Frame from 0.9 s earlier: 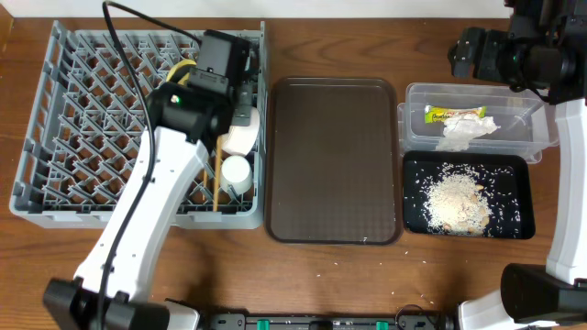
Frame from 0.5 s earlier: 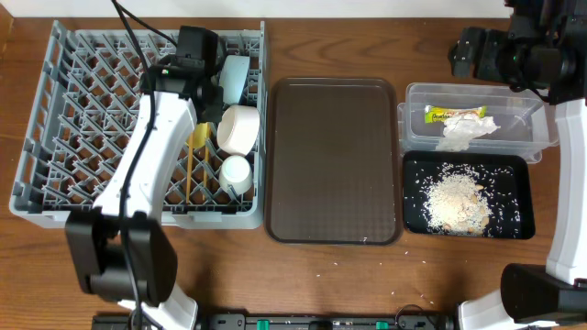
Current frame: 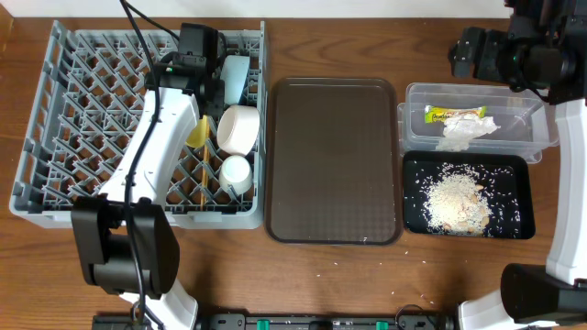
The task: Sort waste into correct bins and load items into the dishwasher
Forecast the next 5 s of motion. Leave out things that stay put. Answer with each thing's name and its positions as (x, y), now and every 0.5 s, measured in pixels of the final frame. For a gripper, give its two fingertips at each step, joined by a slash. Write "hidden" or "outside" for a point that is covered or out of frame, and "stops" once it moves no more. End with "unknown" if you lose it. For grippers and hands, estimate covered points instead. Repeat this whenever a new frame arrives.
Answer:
left gripper: (194, 114)/(215, 114) (151, 124)/(207, 119) (117, 171)/(191, 169) (98, 141)/(186, 126) (119, 167)/(189, 160) (136, 189)/(191, 187) stops
right gripper: (454, 70)/(453, 49) (454, 70)/(453, 49) (454, 70)/(453, 49) (454, 70)/(453, 49) (454, 70)/(453, 49) (454, 70)/(453, 49) (454, 70)/(453, 49) (455, 71)/(454, 51) (460, 64)/(459, 37) (458, 70)/(480, 50) (443, 128)/(497, 129)

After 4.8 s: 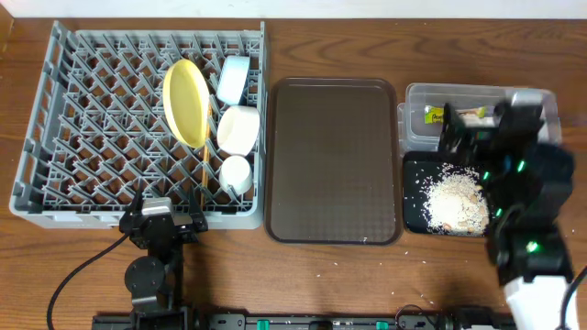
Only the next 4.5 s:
right gripper: (448, 105)/(503, 105) (435, 163)/(489, 165) (430, 189)/(483, 192) stops

